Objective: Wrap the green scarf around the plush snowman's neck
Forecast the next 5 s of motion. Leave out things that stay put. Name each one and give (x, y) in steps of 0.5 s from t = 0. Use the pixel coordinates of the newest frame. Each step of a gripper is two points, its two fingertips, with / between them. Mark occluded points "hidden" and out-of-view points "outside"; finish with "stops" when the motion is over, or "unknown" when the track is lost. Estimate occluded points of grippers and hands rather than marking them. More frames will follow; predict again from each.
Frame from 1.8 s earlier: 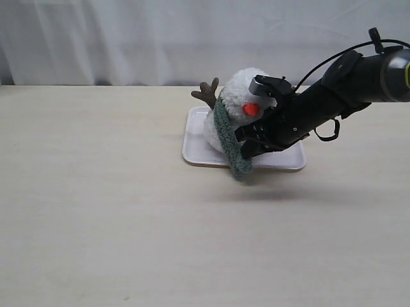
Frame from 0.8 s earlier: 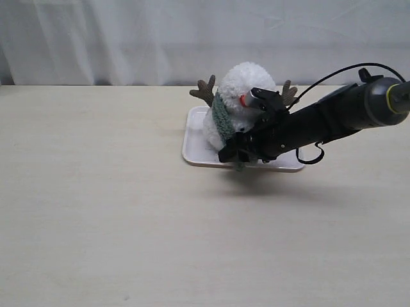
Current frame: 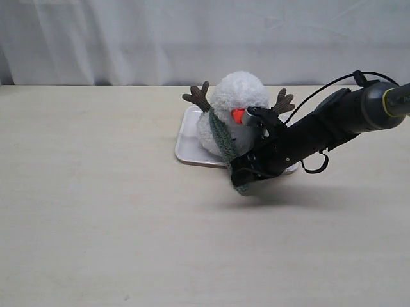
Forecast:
green scarf: (234, 145) (234, 153) (232, 154) (231, 150) (232, 147) (234, 147) (236, 147) (238, 147) (236, 147) (232, 148) (227, 149)
white plush snowman: (235, 116) (232, 120) (231, 122) (231, 120) (232, 118) (233, 118) (233, 118) (233, 118) (232, 119) (229, 120) (226, 121)
white rectangular tray: (238, 139) (234, 143) (232, 145) (231, 146) (231, 146) (231, 146) (231, 146) (231, 146) (230, 147) (227, 149) (224, 152)
robot's right gripper: (233, 182)/(235, 181) (233, 192)/(235, 192) (231, 194)/(233, 193) (222, 190)/(234, 190) (220, 194)/(243, 196) (228, 209)/(250, 210) (253, 160)/(282, 158) (271, 168)/(277, 168) (257, 162)/(258, 162) (225, 168)/(227, 168) (208, 179)/(217, 181)

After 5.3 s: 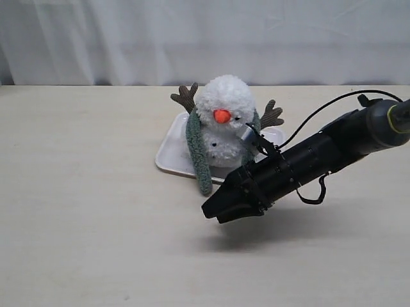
robot's right gripper: (204, 211)/(217, 218) (212, 182)/(215, 182) (243, 140)/(245, 139) (318, 82)/(320, 81) outside outside stops

